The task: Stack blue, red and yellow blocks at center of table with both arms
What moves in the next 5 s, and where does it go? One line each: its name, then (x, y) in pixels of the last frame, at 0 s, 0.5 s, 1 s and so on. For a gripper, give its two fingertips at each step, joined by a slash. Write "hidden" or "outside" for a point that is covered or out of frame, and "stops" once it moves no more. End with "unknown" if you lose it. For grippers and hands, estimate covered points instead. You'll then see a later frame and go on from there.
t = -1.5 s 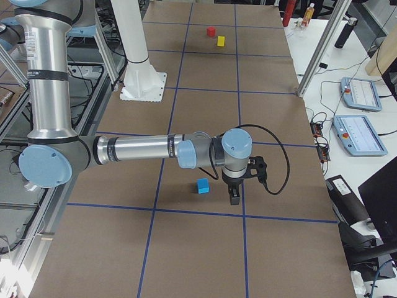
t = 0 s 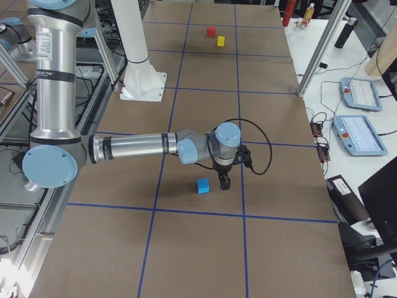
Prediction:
blue block: (203, 186) (203, 186) (203, 186) (203, 186) (207, 168) (216, 126) (221, 99) (220, 89) stops
robot's right gripper: (217, 169)/(222, 187) (209, 170)/(215, 187) (204, 174)/(209, 190) (201, 177)/(206, 192) (205, 171)/(208, 181) (222, 121)/(224, 129) (220, 87)/(221, 93) (220, 83)/(220, 88) (219, 82)/(220, 88) (221, 78)/(221, 87) (233, 70)/(232, 81)

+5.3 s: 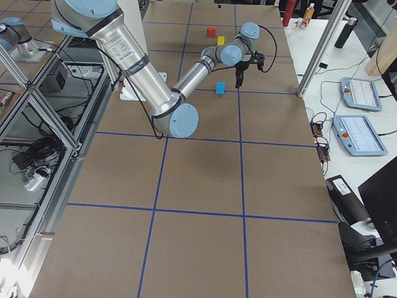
red block: (211, 32) (211, 32) (211, 32) (211, 32) (211, 32) (211, 31) (221, 23) (220, 48) (222, 68) (223, 75) (223, 78)
robot's left gripper: (216, 2)/(218, 7) (211, 16)/(216, 20) (208, 24)/(212, 29) (207, 26)/(211, 31) (208, 27)/(211, 32) (209, 27)/(211, 31) (219, 18)/(220, 23) (220, 43)/(219, 48) (221, 67)/(220, 73) (222, 74)/(221, 79) (222, 75)/(221, 81)
robot's right gripper: (237, 75)/(237, 87) (244, 87)/(246, 101) (246, 93)/(247, 107) (246, 94)/(247, 108) (244, 96)/(246, 109) (243, 96)/(245, 110) (245, 97)/(247, 111) (246, 107)/(249, 121) (247, 114)/(250, 128) stops

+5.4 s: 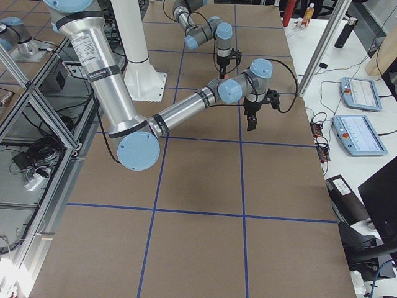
yellow block: hidden hidden hidden (221, 41) (221, 41) (221, 41) (221, 41) (221, 40) (223, 38) (229, 33) (227, 47)
robot's left gripper: (223, 77)/(222, 82) (225, 71)/(223, 79) (228, 41)/(225, 49) (219, 29)/(216, 36) (218, 30)/(216, 37) (219, 32)/(217, 39) (221, 34)/(218, 41) (221, 36)/(219, 43) (222, 35)/(221, 40) (229, 27)/(228, 33) (226, 44)/(225, 50)

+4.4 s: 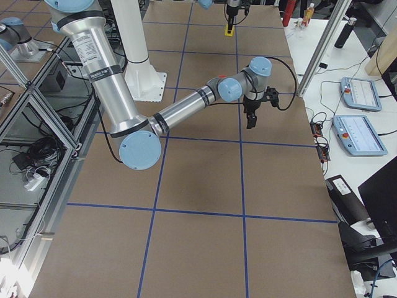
yellow block: (229, 30) (227, 45) (226, 60) (225, 69) (224, 73) stops
robot's left gripper: (228, 28)/(228, 33) (226, 41)/(226, 46) (225, 60)/(225, 65) (224, 67)/(224, 73) (224, 70)/(224, 75) (224, 72)/(224, 77) (225, 66)/(225, 75) (228, 40)/(227, 49) (232, 12)/(230, 20) outside/(230, 1) outside
robot's right gripper: (246, 113)/(249, 128) (246, 114)/(249, 129) (245, 114)/(248, 129) (245, 115)/(248, 130) (245, 116)/(248, 131) (245, 116)/(248, 131) (245, 116)/(248, 131) (247, 118)/(250, 133) (251, 133)/(254, 149) (249, 164)/(252, 182) (248, 179)/(251, 200)

